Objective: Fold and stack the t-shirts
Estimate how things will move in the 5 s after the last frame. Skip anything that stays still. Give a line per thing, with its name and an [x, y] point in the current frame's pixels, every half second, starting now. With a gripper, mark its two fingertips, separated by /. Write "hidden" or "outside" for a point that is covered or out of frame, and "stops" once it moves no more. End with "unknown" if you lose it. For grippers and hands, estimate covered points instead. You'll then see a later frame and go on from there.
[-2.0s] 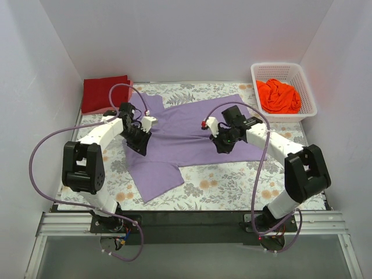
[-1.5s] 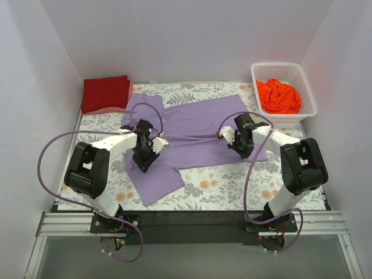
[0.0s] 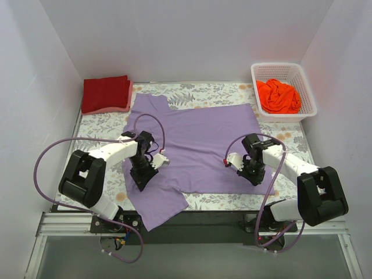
robot's left gripper: [141, 189]/[142, 191] [149, 178]/[150, 179] [142, 191]/[143, 193] [153, 154]/[155, 158] [150, 119]/[155, 121] [151, 118]/[156, 120] [151, 119]/[157, 121] [151, 120]/[156, 121] [147, 115]/[152, 115] [147, 114]/[153, 115] [139, 102]/[145, 102]
robot's right gripper: [254, 184]/[254, 184] [252, 171]/[252, 171] [252, 178]/[252, 178] [247, 150]/[250, 146] [244, 111]/[247, 109] [246, 111]/[251, 109] [245, 110]/[251, 108] [242, 110]/[249, 108] [238, 112]/[245, 111] [236, 113]/[237, 113] [236, 115]/[236, 115]

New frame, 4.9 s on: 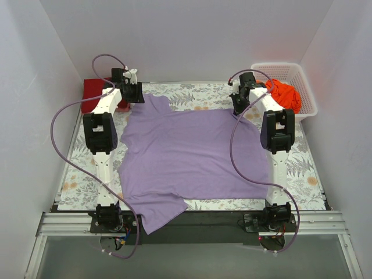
purple t-shirt: [187, 158] [187, 158] [187, 158] [187, 158] [187, 158] [188, 158] [188, 159] [189, 163] [189, 166] stops
robot's left gripper: [139, 102]/[145, 102] [132, 105]/[140, 105] [137, 106]/[143, 107] [144, 107]/[144, 107] [140, 100]/[141, 100] [139, 106]/[140, 106] [135, 107]/[136, 107] [135, 125]/[136, 125] [135, 137]/[136, 137] [135, 145]/[136, 145] [133, 141]/[138, 142]
robot's right gripper: [236, 115]/[236, 115] [237, 116]/[237, 116] [239, 112]/[239, 112] [241, 111]/[241, 111] [248, 104]/[248, 104] [250, 107]/[250, 107] [250, 110]/[250, 110] [252, 114]/[252, 114] [253, 121]/[253, 121] [253, 132]/[253, 132] [254, 131]/[260, 124]

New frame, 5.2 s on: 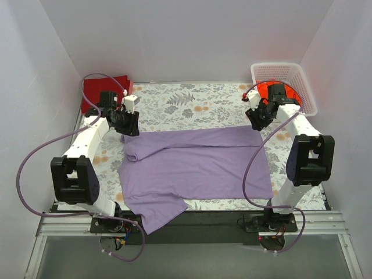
robot's left gripper: [133, 132]/[139, 134] [129, 138]/[135, 139] [119, 148]/[125, 147] [122, 149]/[128, 149] [122, 152]/[128, 151] [123, 153]/[128, 152] [125, 149]/[126, 149] [123, 150]/[124, 150] [127, 162]/[127, 162] [129, 172]/[129, 172] [129, 173]/[132, 175]
robot's right gripper: [253, 128]/[258, 123] [221, 123]/[225, 119] [171, 131]/[174, 127] [157, 135]/[161, 132] [153, 137]/[157, 134] [152, 137]/[154, 136] [153, 137]/[153, 137] [156, 141]/[156, 141] [163, 157]/[163, 157] [166, 164]/[166, 164] [169, 167]/[171, 163]

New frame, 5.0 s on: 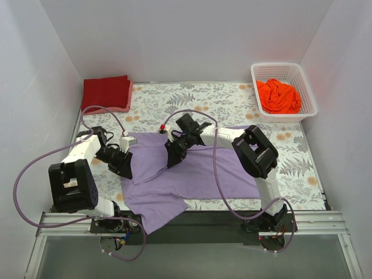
purple t-shirt: [189, 168] [189, 168] [189, 167] [185, 157] [184, 151] stops
robot's left gripper: [129, 175]/[132, 177] [129, 140]/[134, 140] [130, 143]/[137, 142] [129, 128]/[134, 127] [130, 122]/[139, 121] [128, 133]/[139, 138] [132, 150]/[140, 155] [131, 152]/[140, 157] [130, 152]/[139, 157] [128, 170]/[133, 176] [127, 178]/[130, 184]
robot's right gripper: [167, 166]/[168, 164] [203, 135]/[206, 132] [240, 138]/[243, 136] [242, 130]/[246, 128] [235, 120]/[242, 116] [241, 148]/[246, 140] [259, 181]/[262, 175] [258, 180]/[261, 175] [257, 182]/[258, 177] [259, 177]/[259, 177] [259, 177]/[259, 177]

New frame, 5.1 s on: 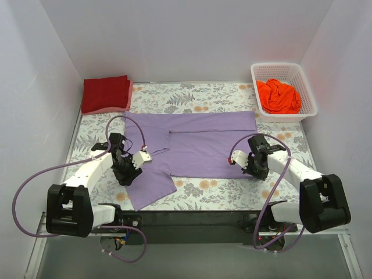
purple t-shirt: [184, 150] [184, 150] [184, 150] [185, 146] [186, 140] [187, 138] [188, 136] stops
robot's left gripper: [127, 178]/[130, 184] [128, 183]/[129, 185] [126, 177]/[127, 178] [127, 156]/[128, 157] [131, 139]/[131, 140] [133, 134]/[133, 135] [132, 128]/[132, 129] [132, 129]/[132, 130] [131, 128]/[132, 129] [128, 124]/[131, 128] [115, 147]/[122, 148]
robot's right gripper: [259, 177]/[259, 177] [258, 176]/[258, 176] [258, 176]/[258, 176] [261, 159]/[261, 159] [261, 150]/[261, 150] [260, 145]/[260, 145] [259, 140]/[259, 140] [258, 135]/[258, 135] [258, 134]/[258, 134] [256, 135]/[261, 127] [262, 151]/[269, 147]

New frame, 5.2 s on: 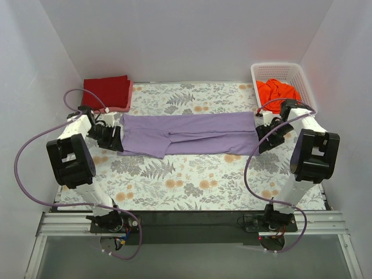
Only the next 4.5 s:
robot's left gripper: [117, 150]/[123, 150] [118, 151]/[125, 152] [122, 151]/[123, 151] [121, 151]/[122, 151] [117, 156]/[118, 156] [118, 157]/[123, 158] [128, 158]/[133, 157] [126, 161]/[131, 160] stops
robot's right gripper: [260, 152]/[267, 149] [257, 152]/[262, 151] [259, 152]/[259, 152] [261, 152]/[261, 152] [269, 155]/[269, 155] [263, 150]/[270, 146] [199, 149]/[203, 145] [169, 168]/[175, 165] [162, 169]/[168, 168] [161, 166]/[166, 167]

